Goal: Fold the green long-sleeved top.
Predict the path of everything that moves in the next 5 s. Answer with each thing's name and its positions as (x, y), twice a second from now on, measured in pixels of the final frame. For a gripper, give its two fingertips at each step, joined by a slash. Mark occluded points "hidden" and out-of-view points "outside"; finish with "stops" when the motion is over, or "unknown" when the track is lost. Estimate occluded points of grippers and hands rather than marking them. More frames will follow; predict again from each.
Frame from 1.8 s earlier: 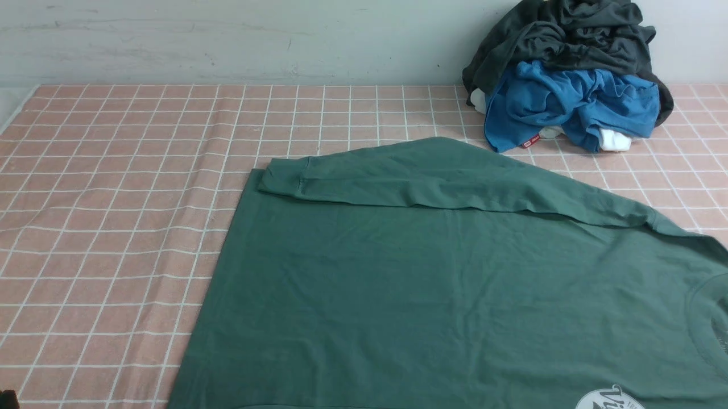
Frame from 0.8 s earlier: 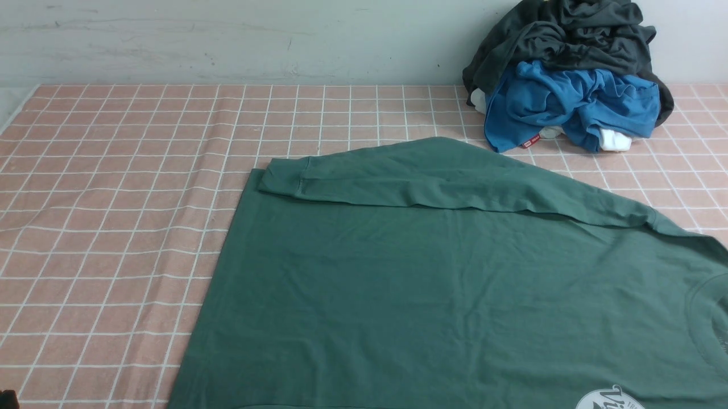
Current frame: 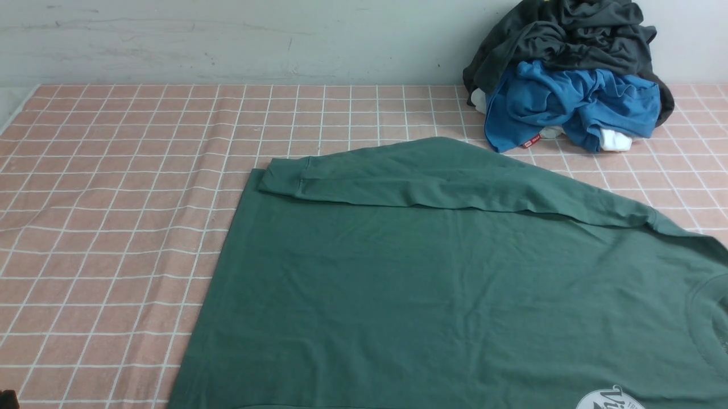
robot's left gripper: (10, 408)/(10, 408) (11, 407)/(11, 407) (62, 382)/(62, 382) (1, 326)/(1, 326) (49, 305)/(49, 305) (187, 404)/outside (226, 407)/outside outside (253, 333)/(255, 336) (285, 214)/(286, 216) (251, 218)/(270, 234)
robot's right gripper: outside outside outside outside outside outside (663, 396)/(663, 396) (660, 389)/(660, 389) (659, 379)/(659, 379) (668, 370)/(668, 370) (662, 351)/(662, 351)

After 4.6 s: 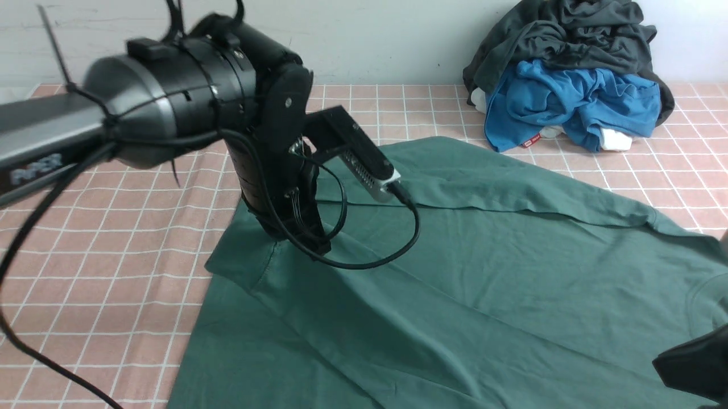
green long-sleeved top: (455, 295) (455, 295) (455, 295) (455, 295) (454, 294) (453, 293) (451, 297) (449, 305) stops
robot's left gripper: (287, 224)/(288, 227) (238, 203)/(263, 221) (250, 169)/(278, 176) (258, 181)/(285, 186) (271, 183)/(278, 184) (272, 169)/(274, 169) (229, 196)/(232, 196) (206, 318)/(209, 318) (176, 358)/(204, 367) outside outside
robot's right gripper: (667, 369)/(667, 369) (657, 337)/(657, 337) (619, 337)/(619, 337) (612, 294)/(612, 294) (612, 293)/(612, 293) (611, 283)/(611, 283) (635, 275)/(635, 275) (631, 271)/(631, 271) (601, 363)/(601, 363) outside outside

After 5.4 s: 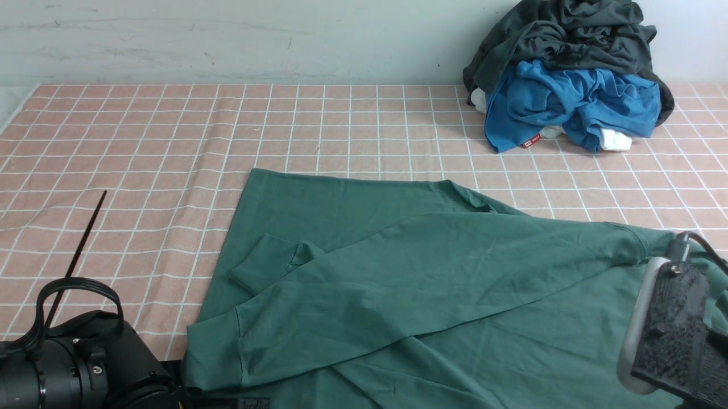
green long-sleeved top: (448, 309) (433, 318) (428, 321) (425, 324) (425, 324) (425, 324) (425, 322) (405, 307) (415, 287) (424, 267) (424, 262)
robot's left gripper: outside outside outside outside outside outside outside (175, 329)/(176, 331) (157, 213)/(158, 214) (188, 208)/(189, 209) (197, 196)/(202, 201)
robot's right gripper: outside outside outside outside outside outside outside (659, 375)/(659, 373) (619, 242)/(620, 241) (581, 204)/(582, 203) (565, 181)/(570, 176)

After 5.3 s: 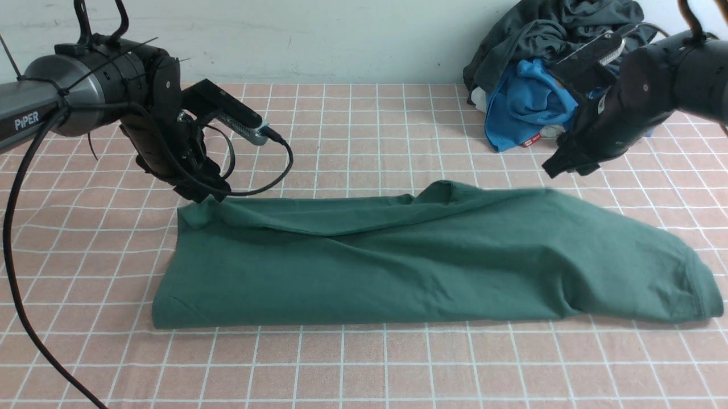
green long-sleeved top: (424, 259) (424, 260) (424, 259) (424, 258) (423, 257) (415, 252) (415, 252) (415, 252) (413, 256) (408, 260) (407, 260)
robot's left gripper: (184, 181)/(203, 195) (173, 173)/(199, 184) (192, 200)/(193, 201) (241, 219)/(241, 219) (246, 236)/(246, 236) (197, 174)/(197, 174) (247, 199)/(248, 199) (233, 263)/(233, 263) (210, 319)/(210, 319) (195, 316)/(195, 316) (195, 316)/(195, 316)
robot's right gripper: (567, 165)/(586, 153) (485, 216)/(498, 209) (448, 197)/(454, 196) (494, 141)/(499, 142) (491, 150)/(496, 149) (495, 166)/(500, 165) (530, 183)/(536, 182) (588, 247)/(594, 245) (670, 306)/(677, 305) outside (689, 279)/outside

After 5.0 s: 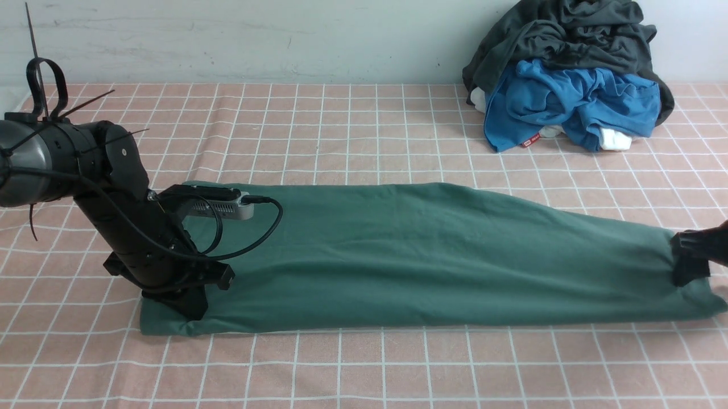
green long-sleeved top: (407, 260) (407, 260) (402, 255) (397, 250) (391, 245) (369, 256) (361, 260) stops
robot's left gripper: (195, 316)/(195, 316) (195, 316)/(195, 316) (174, 281)/(174, 281) (89, 175)/(89, 176) (65, 207)/(66, 207) (41, 272)/(41, 272) (32, 326)/(32, 326) (30, 325)/(31, 325) (30, 322)/(30, 322) outside outside
robot's right gripper: (684, 281)/outside (668, 282)/(702, 288) (694, 272)/(699, 272) outside (462, 108)/(466, 106) (299, 200)/(303, 198) (260, 223)/(270, 222) (306, 204)/(335, 191) (325, 262)/(350, 251) (284, 198)/(308, 186) (412, 170)/(422, 160)

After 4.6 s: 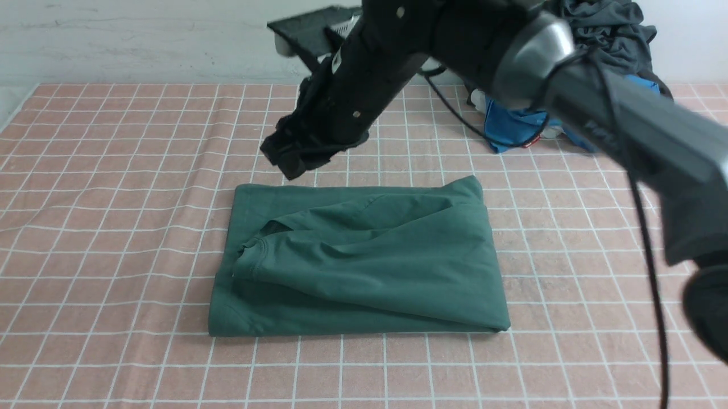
robot's right gripper: (286, 171)/(309, 160) (445, 181)/(453, 173) (644, 97)/(655, 87) (678, 198)/(688, 186) (652, 244)/(652, 244) outside outside outside stops

